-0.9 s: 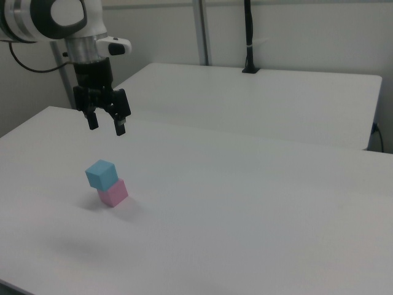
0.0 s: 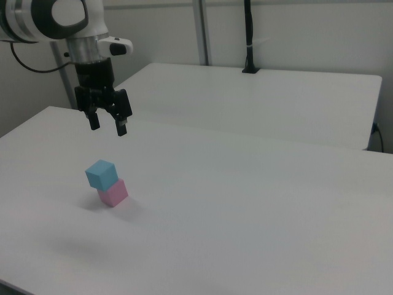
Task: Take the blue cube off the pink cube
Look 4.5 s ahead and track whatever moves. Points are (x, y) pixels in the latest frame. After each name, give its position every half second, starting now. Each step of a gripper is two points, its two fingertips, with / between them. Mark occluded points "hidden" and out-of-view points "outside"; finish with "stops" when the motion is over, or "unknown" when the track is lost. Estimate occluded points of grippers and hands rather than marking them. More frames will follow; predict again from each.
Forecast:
blue cube: (102, 175) (102, 175) (102, 175) (102, 175) (96, 176) (71, 180) (45, 184) (41, 190) (40, 196) (40, 199)
black robot gripper: (95, 128)/(122, 135) (94, 134)/(120, 139) (93, 140)/(117, 143) (90, 156)/(113, 159) (82, 169)/(103, 172) (57, 173)/(76, 178) (32, 177)/(49, 184) (40, 163)/(58, 169) (52, 147)/(71, 152) (78, 136)/(100, 140)

